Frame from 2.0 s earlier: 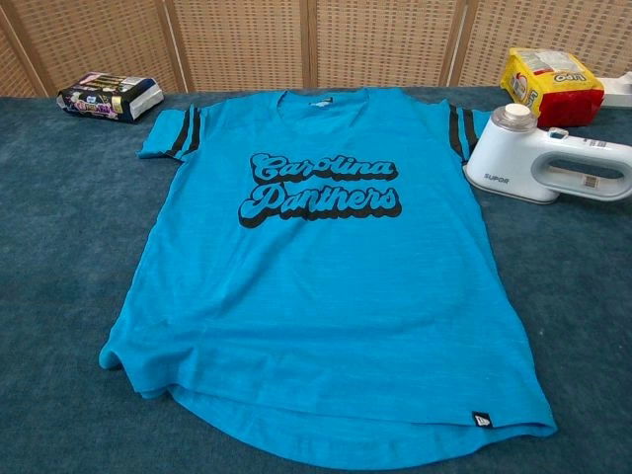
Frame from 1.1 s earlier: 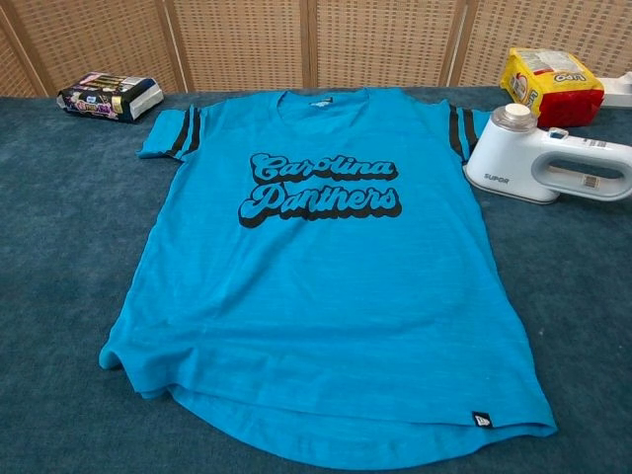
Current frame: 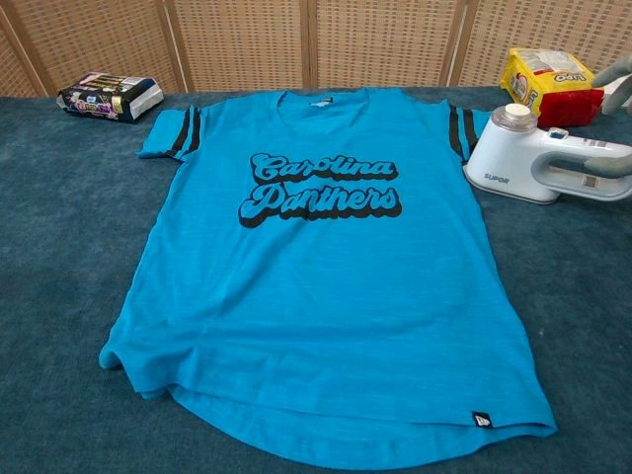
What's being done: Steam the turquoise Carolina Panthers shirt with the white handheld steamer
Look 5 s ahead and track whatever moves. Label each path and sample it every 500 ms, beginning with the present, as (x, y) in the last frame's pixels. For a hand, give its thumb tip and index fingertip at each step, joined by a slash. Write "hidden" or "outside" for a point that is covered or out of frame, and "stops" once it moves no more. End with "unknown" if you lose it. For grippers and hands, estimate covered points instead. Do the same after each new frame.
white handheld steamer: (541, 161) (541, 161) (541, 161) (541, 161) (546, 156) (545, 150) (546, 151) (546, 152) (544, 151) (546, 146) (549, 146)
right robot hand: (586, 165)/(594, 84) (568, 157)/(581, 82) (569, 166)/(582, 95) (574, 170)/(588, 101) (575, 166)/(591, 100) (571, 154)/(582, 108) (573, 155)/(584, 117) (571, 160)/(576, 129) (563, 160)/(567, 131) (567, 152)/(574, 124) (570, 146)/(579, 115)

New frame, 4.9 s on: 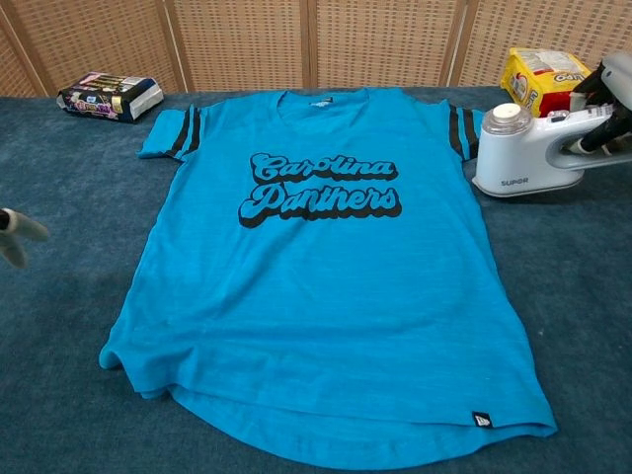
white handheld steamer: (547, 147) (553, 141) (548, 137) (532, 150) (503, 187) (469, 215) (414, 237) (432, 232) (451, 223) (414, 225) (389, 234)
left robot hand: (0, 331)/(46, 235) (87, 383)/(159, 282) (111, 370)/(162, 315) (120, 366)/(155, 344) (118, 372)/(149, 354) (123, 374)/(153, 355) (126, 374)/(155, 354) (122, 370)/(150, 350) stops
right robot hand: (568, 147)/(576, 118) (577, 141)/(587, 108) (573, 139)/(584, 105) (556, 151)/(563, 116) (521, 185)/(523, 149) (483, 211)/(483, 175) (428, 236)/(429, 201) (446, 230)/(447, 195) (465, 221)/(466, 186) (429, 226)/(430, 193) (405, 233)/(405, 197)

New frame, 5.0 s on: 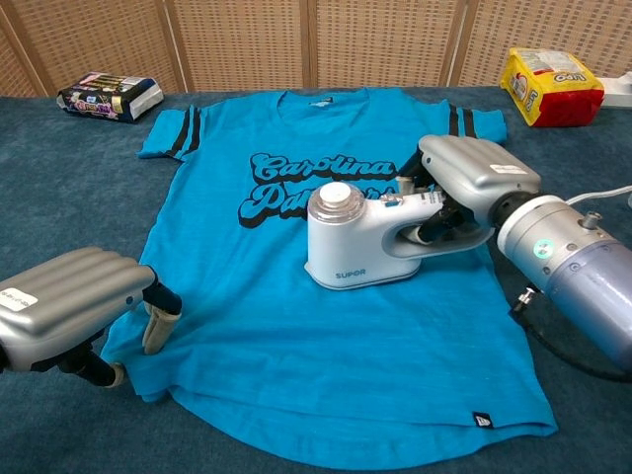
white handheld steamer: (389, 234) (431, 225) (401, 234) (372, 242) (394, 220) (413, 208) (410, 236) (414, 232) (424, 209) (423, 223) (415, 240)
right robot hand: (405, 233)/(405, 197) (447, 222)/(447, 186) (416, 232)/(417, 196) (388, 239)/(389, 202) (410, 219)/(413, 183) (430, 209)/(433, 174) (426, 234)/(427, 198) (433, 231)/(435, 195) (440, 207)/(444, 173) (439, 225)/(443, 190) (434, 240)/(436, 202)

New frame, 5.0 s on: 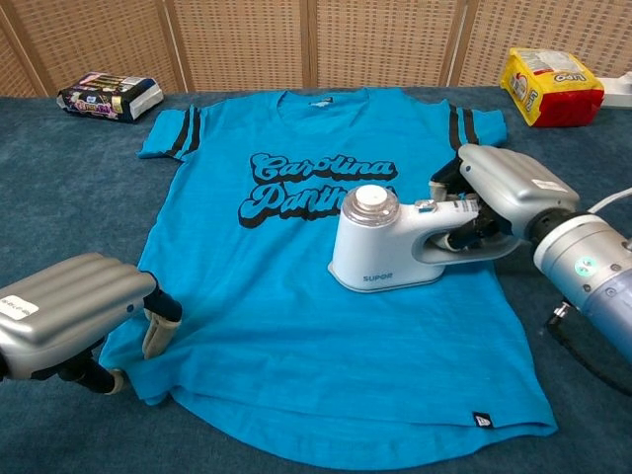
white handheld steamer: (415, 240) (423, 213) (376, 231) (412, 223) (399, 223) (393, 225) (426, 224) (452, 237) (399, 265) (389, 252) (418, 215)
right robot hand: (434, 240)/(436, 202) (440, 215)/(444, 181) (392, 233)/(395, 199) (428, 222)/(431, 188) (415, 226)/(418, 193) (408, 227)/(411, 193) (441, 223)/(443, 188) (469, 238)/(471, 200) (417, 268)/(416, 230) (408, 251)/(408, 214) (436, 213)/(438, 179)

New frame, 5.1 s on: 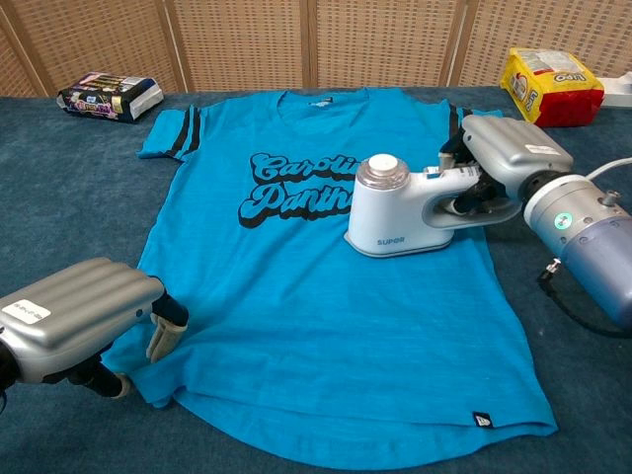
white handheld steamer: (426, 206) (437, 202) (451, 189) (522, 135) (575, 150) (578, 166) (579, 174) (581, 180) (583, 184) stops
left robot hand: (129, 381)/(156, 359) (130, 382)/(156, 359) (129, 384)/(154, 362) (130, 387)/(156, 363) (129, 388)/(155, 364) (125, 386)/(152, 364) (128, 388)/(153, 365) (130, 389)/(155, 366) (130, 390)/(156, 366) (127, 393)/(167, 348) (103, 384)/(158, 314)
right robot hand: (442, 204)/(445, 172) (455, 204)/(459, 171) (465, 188)/(470, 149) (540, 138)/(551, 100) (592, 151)/(606, 114) (597, 169)/(613, 132) (601, 178)/(603, 137) (602, 186)/(605, 120) (602, 191)/(612, 103) (606, 195)/(615, 99) outside

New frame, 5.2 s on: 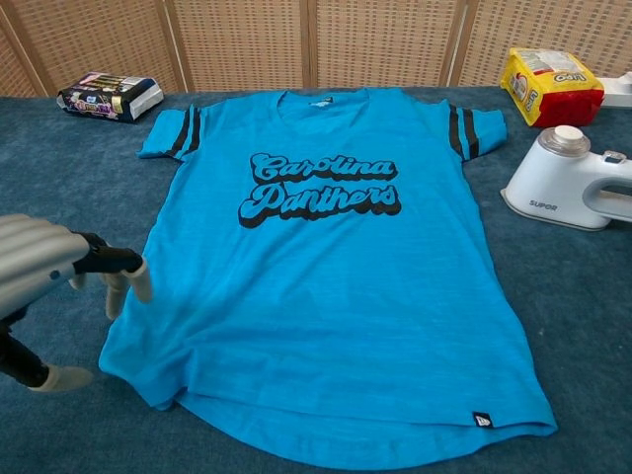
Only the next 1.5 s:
left robot hand: (89, 376)/(146, 299) (5, 325)/(61, 244) outside outside

